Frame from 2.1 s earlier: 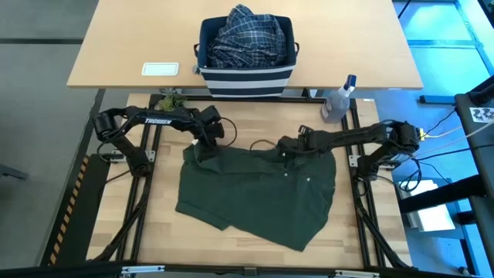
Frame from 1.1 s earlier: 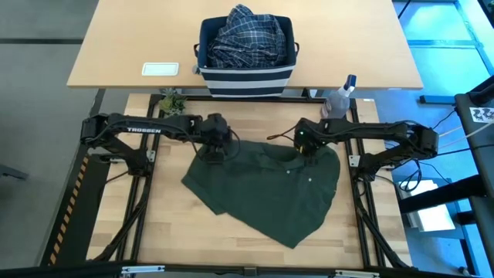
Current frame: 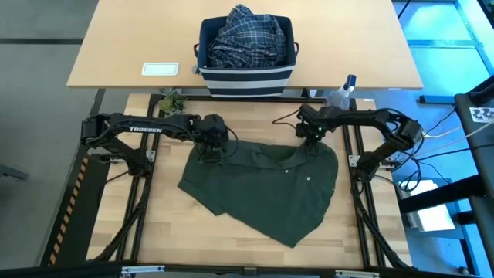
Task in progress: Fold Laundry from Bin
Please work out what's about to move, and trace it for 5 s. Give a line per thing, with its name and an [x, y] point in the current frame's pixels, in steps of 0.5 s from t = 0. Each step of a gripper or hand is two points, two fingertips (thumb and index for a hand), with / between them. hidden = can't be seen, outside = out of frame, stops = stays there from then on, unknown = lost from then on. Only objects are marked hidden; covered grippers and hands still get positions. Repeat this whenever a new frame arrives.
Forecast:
dark green polo shirt: [263, 185] [263, 184] [263, 183] [262, 181] [262, 180] [262, 176] [263, 171] [264, 166] stops
robot's left gripper: [224, 142]/[224, 142] [224, 142]/[224, 142] [222, 134]/[222, 136] [216, 133]/[218, 140] [212, 129]/[215, 134] [216, 134]/[218, 139] [223, 125]/[223, 125] [231, 108]/[231, 108] [238, 103]/[238, 103] [234, 104]/[234, 104] [232, 107]/[232, 107]
robot's right gripper: [307, 147]/[308, 142] [306, 136]/[306, 136] [314, 132]/[315, 132] [315, 129]/[315, 129] [315, 129]/[315, 129] [314, 129]/[314, 129] [316, 130]/[316, 130] [318, 133]/[318, 133] [311, 145]/[311, 145] [305, 171]/[305, 171] [297, 188]/[298, 183]

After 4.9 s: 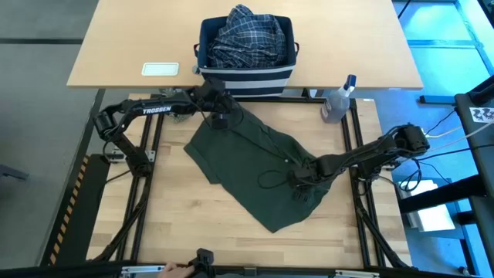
human hand: [193, 268]/[186, 274] [192, 269]/[185, 275] [196, 273]/[185, 276] [176, 272]/[171, 276] outside outside outside outside outside outside outside
robot's left gripper: [234, 106]/[234, 106] [232, 109]/[232, 109] [235, 113]/[235, 113] [231, 127]/[230, 130] [226, 130]/[223, 135] [225, 138]/[222, 143] [227, 131]/[225, 136] [238, 130]/[237, 136] [245, 133]/[246, 138] [245, 128]/[247, 133] [239, 129]/[241, 133]
robot's right gripper: [296, 186]/[298, 182] [306, 179]/[308, 173] [309, 165]/[310, 163] [311, 167]/[311, 166] [311, 167]/[311, 166] [311, 167]/[311, 166] [311, 167]/[311, 166] [311, 168]/[311, 167] [308, 168]/[308, 167] stops

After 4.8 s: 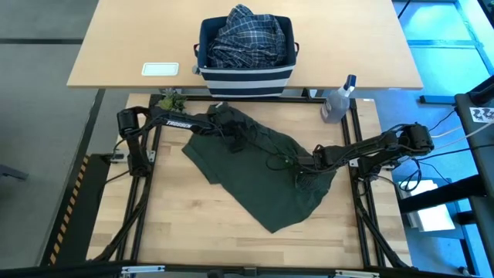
robot's left gripper: [242, 127]/[244, 132] [243, 135]/[243, 136] [220, 148]/[220, 148] [231, 138]/[231, 138] [245, 129]/[246, 137] [242, 127]/[244, 136] [241, 141]/[241, 141] [230, 165]/[230, 165] [226, 152]/[224, 157] [205, 139]/[206, 145] [200, 131]/[203, 134]

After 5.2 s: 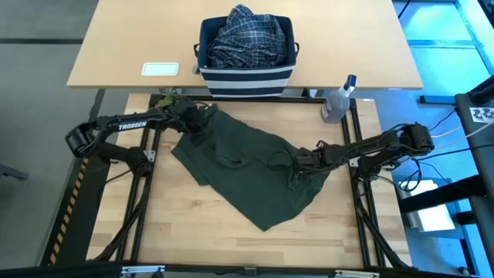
dark green polo shirt: [250, 164] [250, 164] [250, 164] [251, 164] [254, 165] [258, 166] [258, 167] [259, 173] [257, 179] stops
robot's left gripper: [201, 130]/[204, 133] [201, 131]/[204, 134] [201, 141]/[202, 142] [193, 165]/[194, 165] [204, 193]/[204, 193] [208, 169]/[208, 169] [201, 168]/[201, 168] [202, 193]/[202, 193] [207, 198]/[207, 198] [195, 166]/[195, 166] [196, 160]/[194, 166]
robot's right gripper: [309, 162]/[309, 161] [280, 166]/[280, 166] [267, 187]/[267, 186] [276, 197]/[276, 197] [304, 192]/[304, 192] [302, 193]/[302, 193] [279, 201]/[279, 201] [302, 194]/[302, 194] [308, 185]/[308, 185] [294, 190]/[294, 190] [291, 188]/[291, 188]

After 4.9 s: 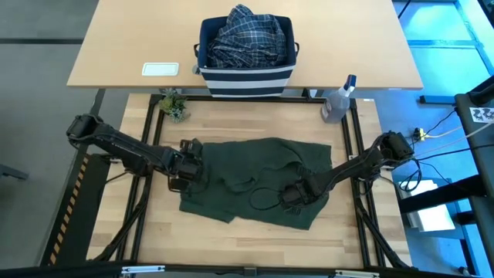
robot's left gripper: [193, 161]/[192, 165] [198, 161]/[196, 167] [200, 149]/[197, 155] [196, 134]/[195, 140] [195, 122]/[195, 128] [199, 145]/[196, 151] [203, 146]/[200, 151] [201, 133]/[201, 133] [196, 118]/[196, 118] [193, 110]/[194, 113] [216, 131]/[216, 136]
robot's right gripper: [291, 189]/[291, 189] [292, 194]/[292, 194] [296, 196]/[296, 196] [299, 197]/[299, 197] stops

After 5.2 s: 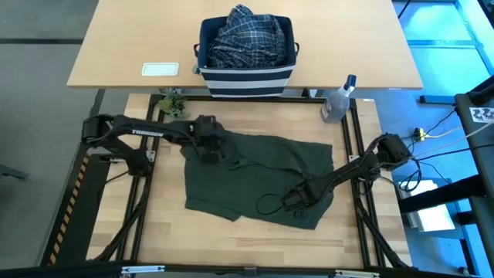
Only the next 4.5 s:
robot's left gripper: [221, 138]/[221, 143] [219, 153]/[219, 158] [220, 154]/[219, 159] [220, 150]/[219, 155] [210, 141]/[210, 146] [210, 132]/[211, 137] [210, 173]/[208, 177] [200, 207]/[197, 214] [204, 201]/[199, 213] [206, 198]/[204, 204]
robot's right gripper: [300, 197]/[300, 197] [301, 196]/[301, 196] [305, 167]/[305, 167] [296, 164]/[296, 164] [307, 173]/[307, 173] [305, 171]/[305, 171] [291, 186]/[291, 186] [290, 200]/[290, 200] stops

